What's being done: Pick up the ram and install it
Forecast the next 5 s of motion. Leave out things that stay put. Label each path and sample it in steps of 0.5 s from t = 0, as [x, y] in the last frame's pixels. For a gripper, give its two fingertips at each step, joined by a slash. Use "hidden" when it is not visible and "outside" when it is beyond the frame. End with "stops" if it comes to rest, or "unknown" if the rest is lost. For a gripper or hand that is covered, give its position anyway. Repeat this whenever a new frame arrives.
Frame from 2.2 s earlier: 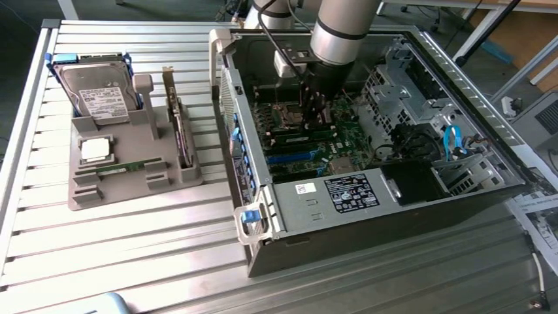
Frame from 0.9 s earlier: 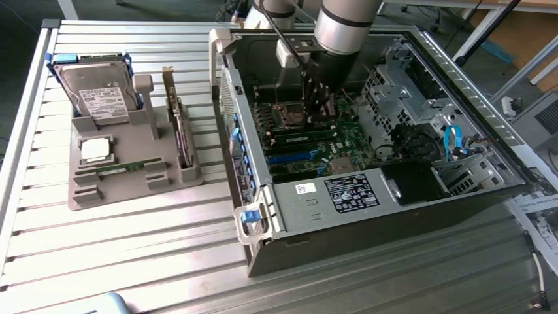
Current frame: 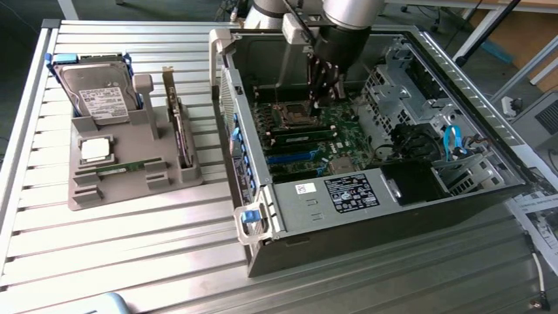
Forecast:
gripper: [313, 112]/[313, 113] [316, 105]/[316, 105] [321, 95]/[321, 95] [325, 87]/[325, 87] [325, 85]/[325, 86] [326, 82]/[326, 82] stops

